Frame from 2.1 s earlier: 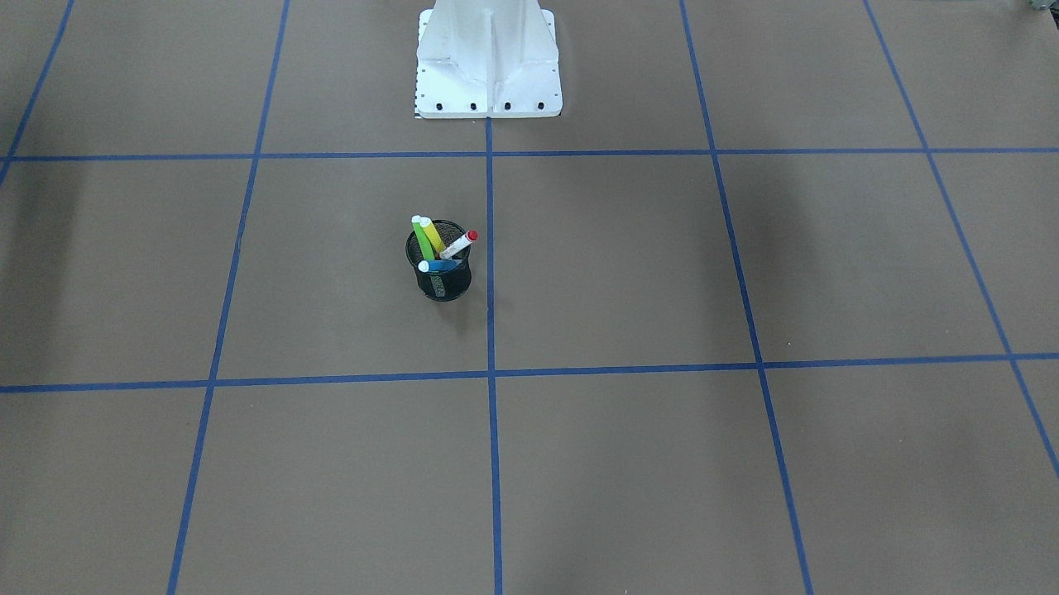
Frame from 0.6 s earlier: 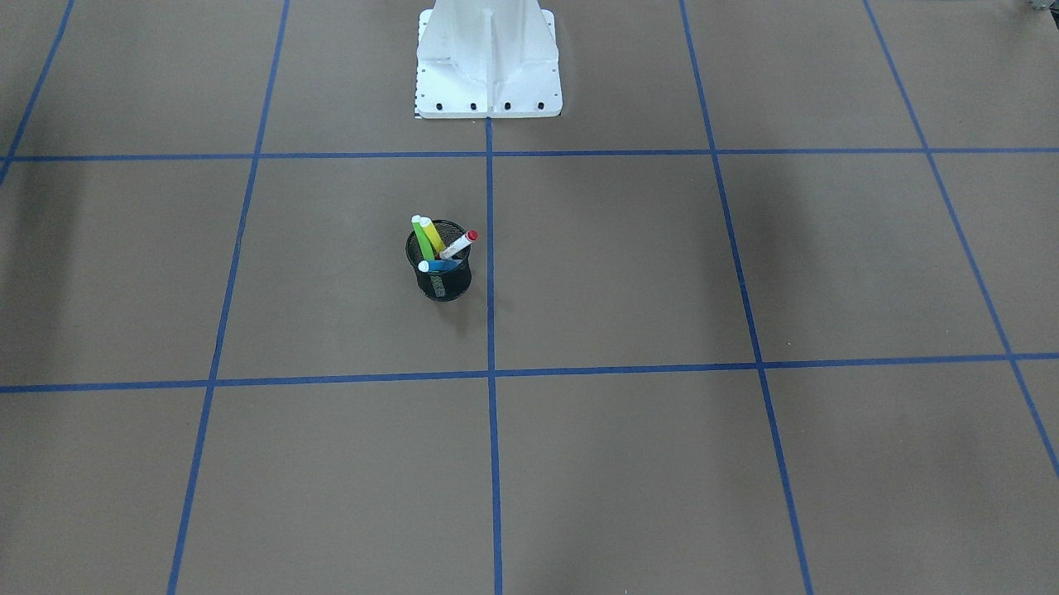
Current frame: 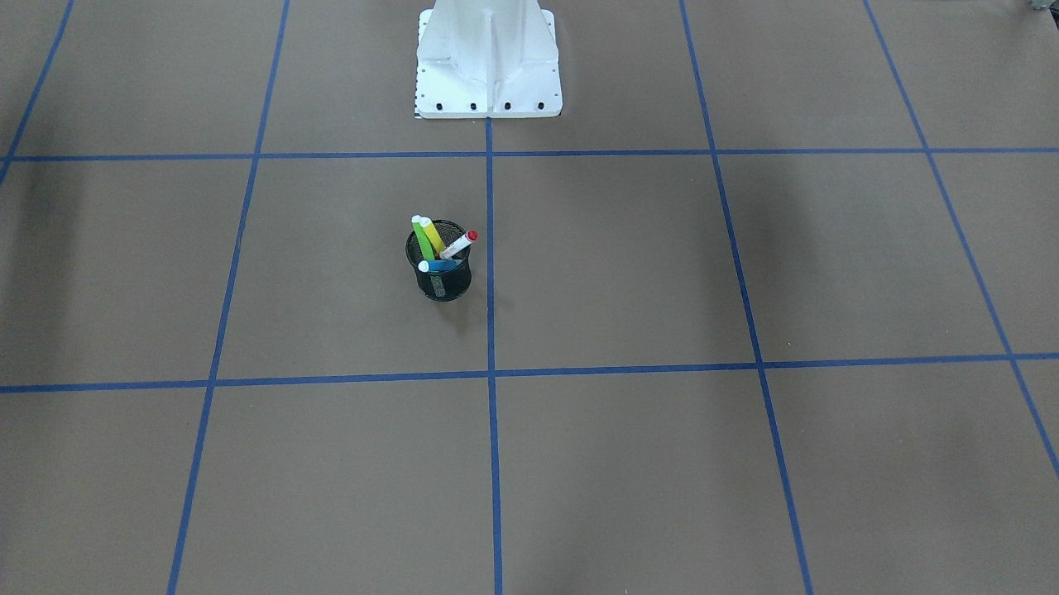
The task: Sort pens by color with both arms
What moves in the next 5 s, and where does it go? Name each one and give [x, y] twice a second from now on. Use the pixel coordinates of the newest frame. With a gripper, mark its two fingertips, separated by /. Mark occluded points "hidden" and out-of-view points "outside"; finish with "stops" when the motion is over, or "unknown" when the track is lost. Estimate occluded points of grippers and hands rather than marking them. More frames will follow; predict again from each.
robot's left gripper: outside outside outside outside outside [1044, 317]/[972, 302] [969, 332]/[901, 317] [932, 336]/[865, 321] [911, 339]/[844, 324] [880, 337]/[813, 322] [881, 336]/[814, 322]
robot's right gripper: outside outside outside outside outside [153, 291]/[89, 282] [283, 287]/[218, 278] [404, 308]/[336, 298] [439, 313]/[373, 304] [451, 306]/[386, 298] [457, 295]/[394, 288]

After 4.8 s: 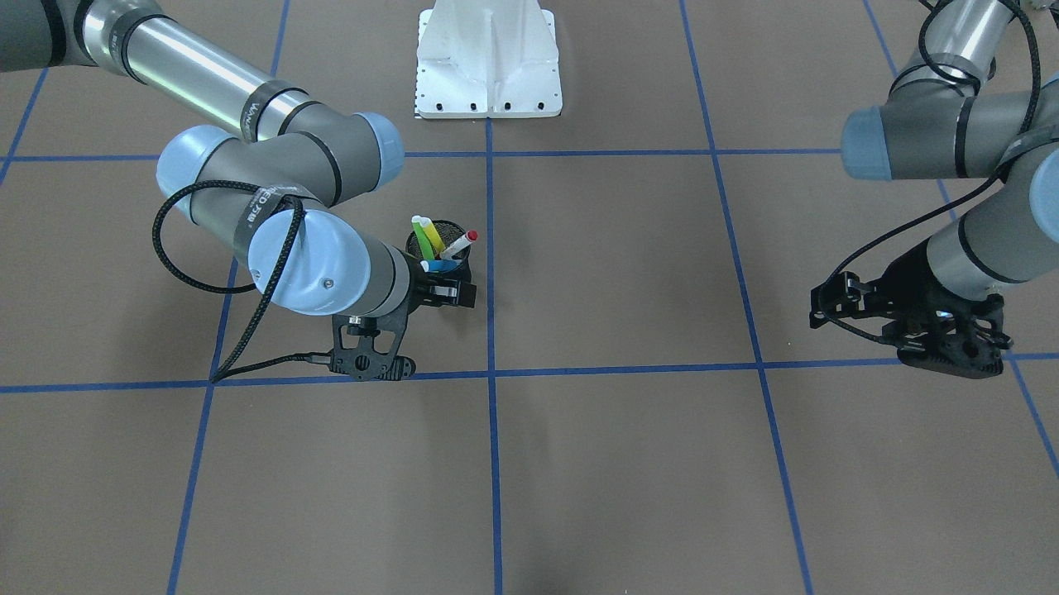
robot's right gripper: [458, 297]/[394, 290] [448, 285]/[389, 279] [448, 264]/[400, 260] [446, 258]/[404, 255] [442, 261]/[405, 258] [441, 263]/[407, 261] [442, 264]/[409, 262] [441, 269]/[413, 268] [436, 269]/[418, 269] [433, 269]/[421, 268] [418, 247]/[405, 249]

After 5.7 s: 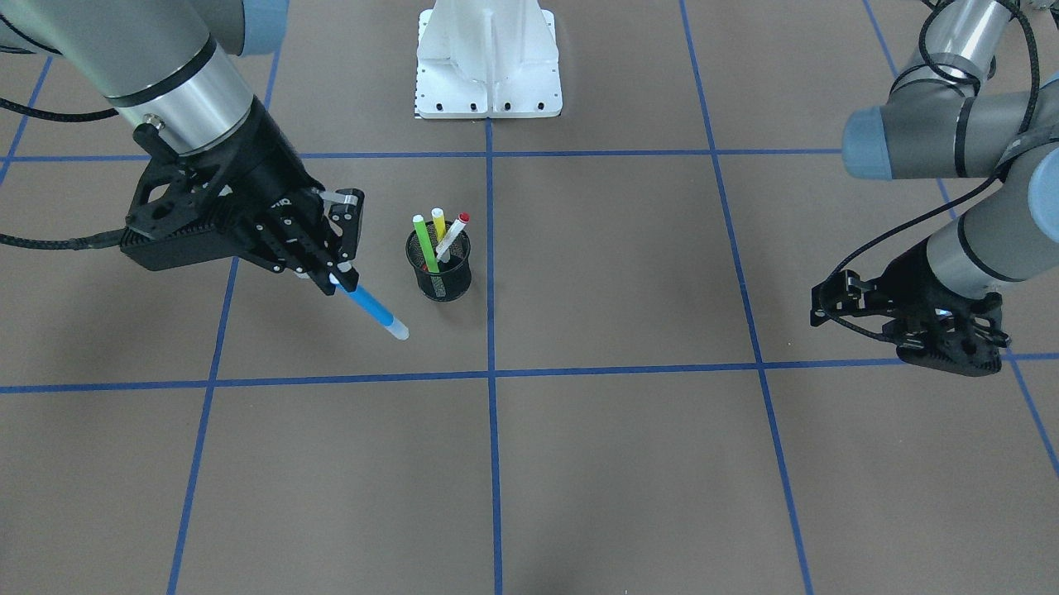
blue pen: [369, 304] [356, 375] [343, 445] [330, 516] [359, 510] [391, 500] [406, 485] [415, 468] stops
robot's left gripper: [880, 335]/[813, 320] [878, 337]/[811, 322] [879, 339]/[813, 325] [881, 341]/[815, 327] [883, 348]/[818, 335] [888, 353]/[823, 341] [884, 356]/[819, 344] [883, 356]/[818, 344] [878, 358]/[813, 345] [811, 368]/[743, 351] [704, 350]/[642, 319]
robot's right gripper: [353, 286]/[337, 289] [323, 405]/[305, 407] [314, 454]/[296, 455] [333, 485]/[317, 485] [375, 469]/[360, 469] [393, 467]/[378, 468] [410, 461]/[395, 462] [429, 454]/[384, 457] [462, 437]/[385, 446] [431, 451]/[348, 466] [290, 459]/[203, 463]

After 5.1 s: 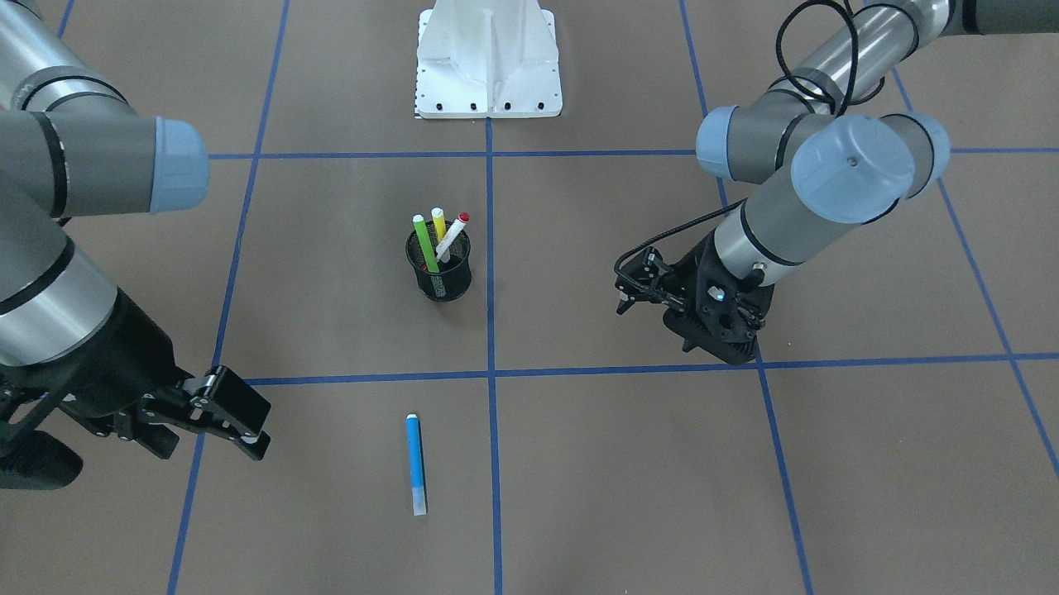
robot's left gripper: [684, 345]/[624, 311] [598, 311]/[547, 265] [530, 286]/[480, 236] [490, 258]/[441, 208] [479, 243]/[434, 196] [481, 248]/[441, 208] [481, 253]/[450, 222] [479, 248]/[451, 221] [473, 240]/[446, 214] stops
robot's right gripper: [265, 453]/[180, 454] [216, 439]/[138, 433] [199, 429]/[127, 420] [193, 412]/[127, 400] [196, 402]/[133, 388] [197, 402]/[134, 388] [196, 402]/[133, 388] stops

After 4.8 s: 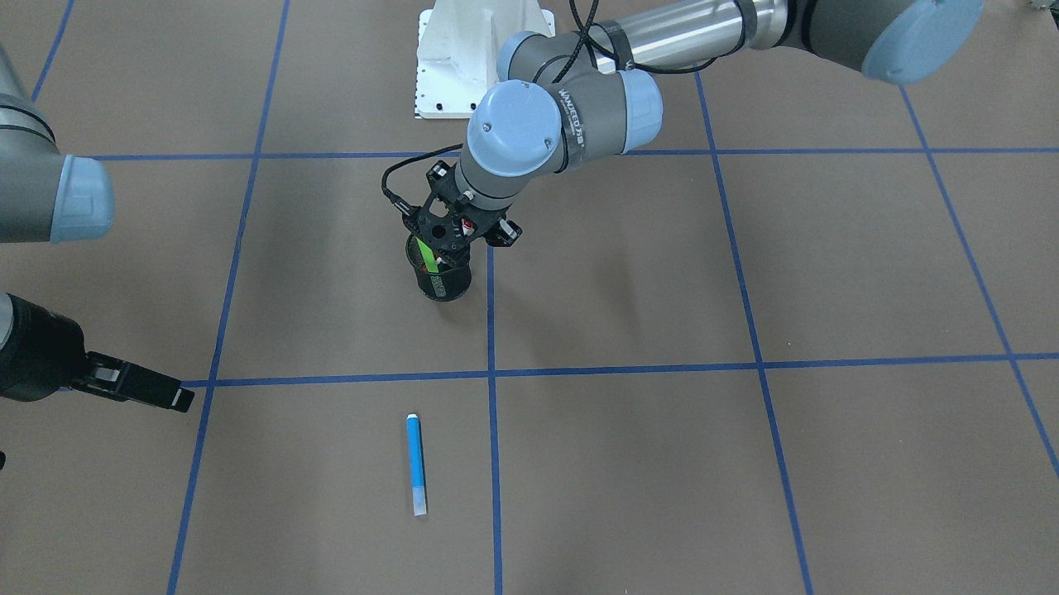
white pen with red cap: [447, 241] [447, 241] [454, 240] [462, 238] [470, 236] [480, 234] [490, 232] [496, 288] [493, 351] [483, 392] [479, 415]
robot's left gripper: [474, 235]/[452, 215] [473, 233]/[457, 219] [468, 227]/[459, 219] [480, 208]/[471, 200] [497, 209]/[487, 201] [512, 198]/[502, 190] [525, 196]/[515, 188] [527, 243]/[516, 235] [519, 323]/[506, 318] [496, 350]/[483, 348] [493, 379]/[480, 378]

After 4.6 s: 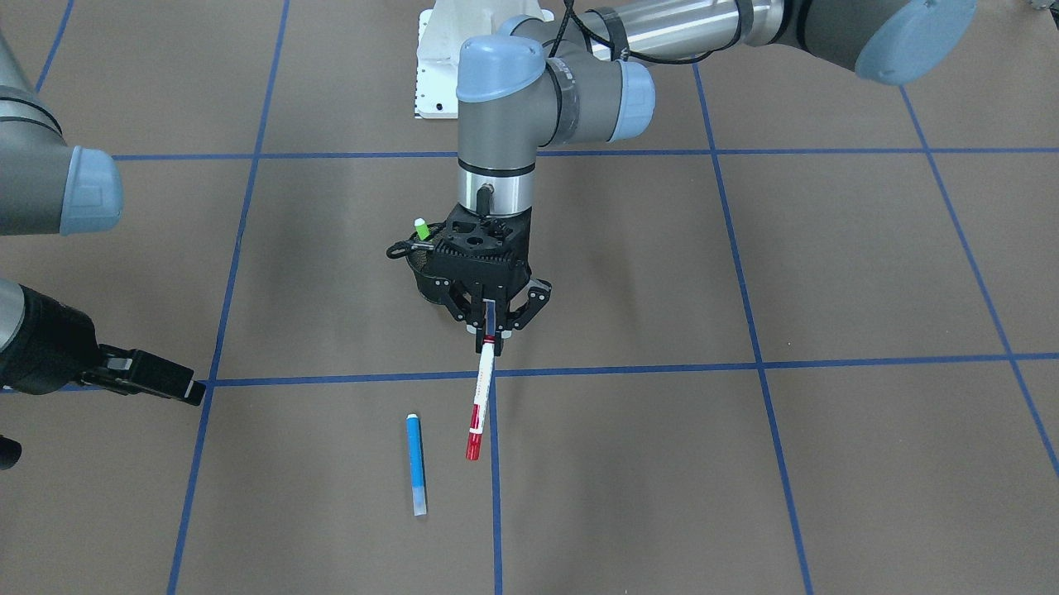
white pen with red cap: [482, 397] [479, 417] [476, 438] [473, 459] [470, 462] stops
robot's left gripper: [496, 353]/[483, 351] [491, 383]/[478, 382] [483, 401]/[470, 401] [480, 414]/[468, 414] [484, 424]/[471, 424] [480, 425]/[467, 425] [489, 424]/[452, 424] [502, 428]/[432, 426] [583, 449]/[512, 447] [673, 470]/[599, 462] [768, 497]/[689, 487]
robot's right gripper: [200, 396]/[134, 387] [202, 396]/[136, 387] [203, 396]/[137, 387] [203, 396]/[137, 388] [203, 396]/[137, 388] [203, 396]/[137, 388] [203, 396]/[137, 389] [206, 394]/[140, 390] [230, 378]/[164, 378] [272, 352]/[206, 355] [341, 287]/[274, 295]

